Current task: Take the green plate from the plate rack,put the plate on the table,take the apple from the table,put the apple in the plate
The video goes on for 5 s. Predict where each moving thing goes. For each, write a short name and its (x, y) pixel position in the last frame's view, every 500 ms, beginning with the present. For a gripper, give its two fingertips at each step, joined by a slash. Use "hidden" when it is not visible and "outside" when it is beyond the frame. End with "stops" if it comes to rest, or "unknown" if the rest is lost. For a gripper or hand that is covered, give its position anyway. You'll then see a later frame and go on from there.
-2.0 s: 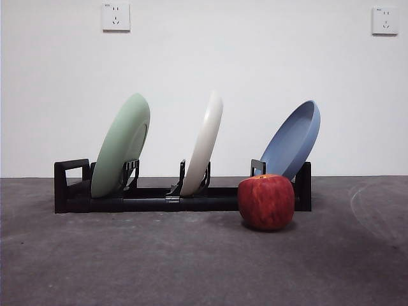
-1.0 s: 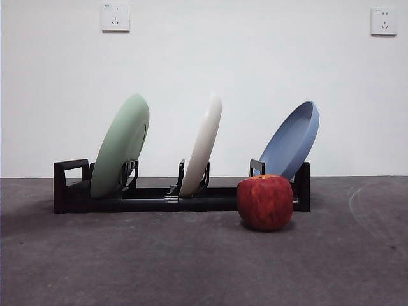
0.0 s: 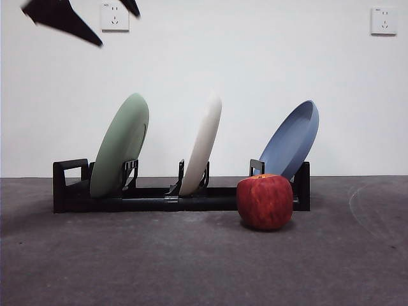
green plate: (120, 145) (120, 145) (120, 145) (120, 142) (125, 8) (68, 3) (71, 105) (102, 177) (118, 217) (124, 233) (124, 233)
left gripper: (102, 45)/(139, 17) (119, 92)/(155, 75) (123, 104)/(145, 97) (136, 100)/(142, 99) outside outside (82, 52)/(90, 56) (143, 162)/(158, 174) (133, 223)/(162, 251) (138, 214)/(175, 224) outside

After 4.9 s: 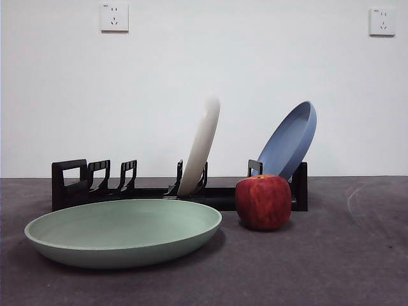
red apple: (265, 202) (265, 202) (265, 202) (265, 202) (265, 202) (249, 143) (195, 113) (126, 158) (129, 207) (123, 207) (123, 207)
right gripper: outside (259, 101)/(323, 120) (240, 138)/(302, 146) (218, 140)/(275, 142) (232, 193)/(289, 187) (222, 133)/(275, 135) (169, 101)/(225, 113) (96, 147)/(158, 160) (98, 196)/(166, 197) (115, 124)/(190, 137) (182, 0)/(244, 8)

